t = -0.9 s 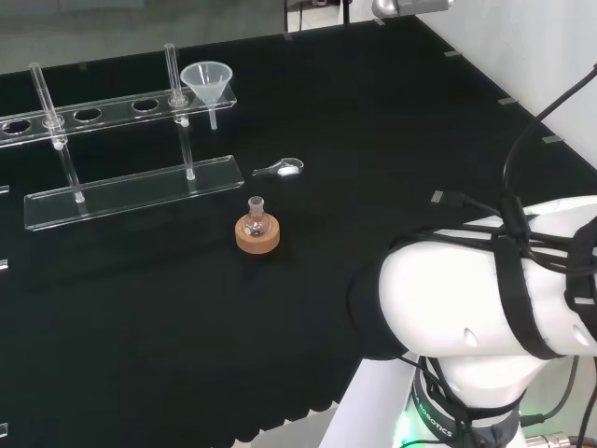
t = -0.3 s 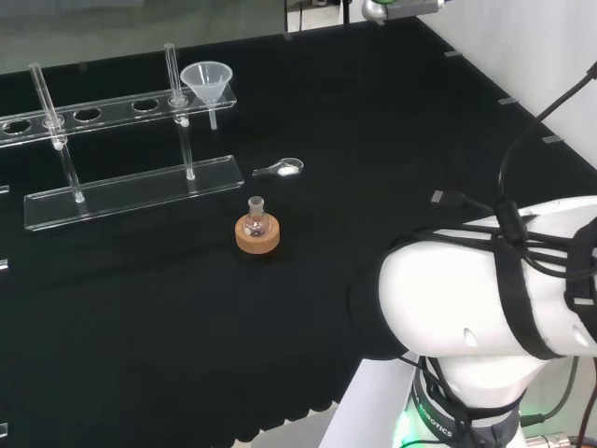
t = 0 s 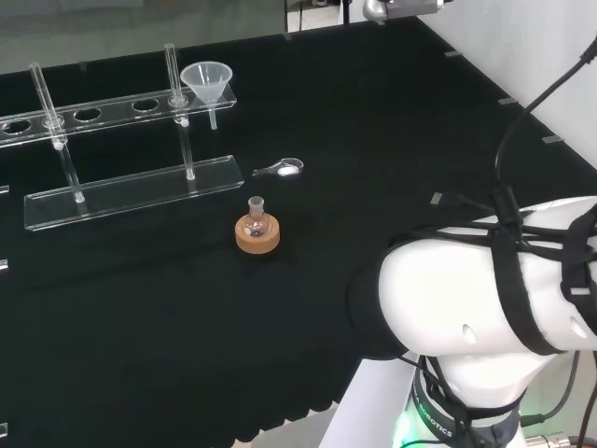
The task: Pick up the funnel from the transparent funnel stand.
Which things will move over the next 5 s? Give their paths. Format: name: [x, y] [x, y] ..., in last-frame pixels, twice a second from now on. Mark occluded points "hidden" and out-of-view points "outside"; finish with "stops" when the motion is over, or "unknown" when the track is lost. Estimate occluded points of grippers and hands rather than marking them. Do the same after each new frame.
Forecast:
robot's hand: outside outside outside outside outside [218, 6] [199, 36] [195, 56] [201, 68] stops

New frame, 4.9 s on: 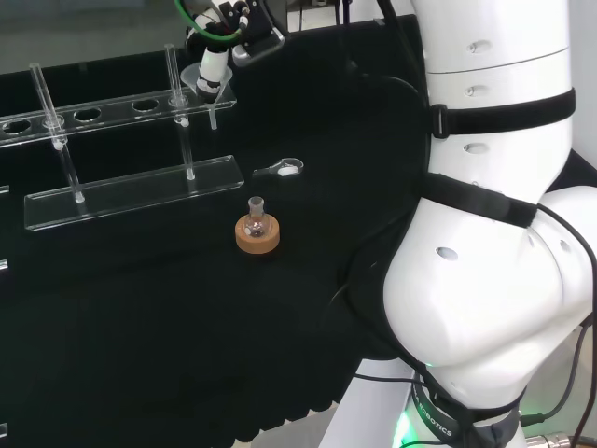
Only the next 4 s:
translucent plastic funnel: [207, 85] [207, 85] [207, 86] [207, 87] [203, 57] [200, 30] [204, 25] [219, 46] [234, 67]
robot's hand: [205, 71] [204, 75] [205, 79] [215, 84] [213, 69] [212, 32] [215, 28] [239, 51] [253, 76]

